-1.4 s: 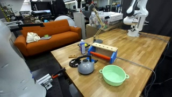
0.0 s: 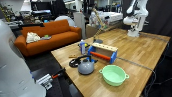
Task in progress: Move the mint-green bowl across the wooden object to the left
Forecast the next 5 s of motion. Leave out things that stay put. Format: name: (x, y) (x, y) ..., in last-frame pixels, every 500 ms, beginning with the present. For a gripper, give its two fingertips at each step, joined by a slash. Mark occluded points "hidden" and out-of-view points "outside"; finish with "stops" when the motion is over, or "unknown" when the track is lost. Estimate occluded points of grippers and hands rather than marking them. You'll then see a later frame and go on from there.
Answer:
gripper: (90, 14)/(86, 13) (91, 22)/(90, 20) (90, 22)/(90, 20) (96, 31)/(95, 28) (106, 39)/(103, 36) (105, 39)/(103, 35) (105, 44)/(103, 40) (106, 49)/(104, 45) (108, 46)/(106, 42) (117, 51)/(115, 47) (114, 56)/(114, 51)

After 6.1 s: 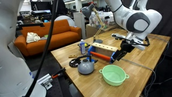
mint-green bowl: (114, 75) (114, 75) (114, 75) (114, 75) (114, 75) (116, 73) (122, 70) (127, 65) (130, 58) (129, 57) (127, 44)
gripper: (112, 63)/(117, 61) (111, 66)/(117, 64) (111, 65)/(117, 64) (114, 72)/(121, 70) (117, 73)/(122, 72) (120, 73)/(121, 73) (128, 71)/(128, 71) (133, 64)/(134, 64) (135, 58)/(136, 58) (135, 57)/(136, 57) (131, 43)/(132, 42)

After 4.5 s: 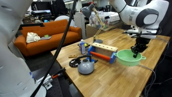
mint-green bowl: (129, 57) (127, 45) (121, 40) (117, 40) (115, 42) (114, 44) (113, 47) (113, 50) stops
gripper: (135, 58)/(136, 58) (132, 43)/(132, 43) (125, 39)/(126, 39) (119, 38)/(119, 38) (116, 40)/(116, 40) (113, 43)/(113, 43) (112, 45)/(112, 45) (112, 45)/(111, 44) (113, 46)/(112, 43) (119, 42)/(118, 39) (127, 43)/(127, 38)

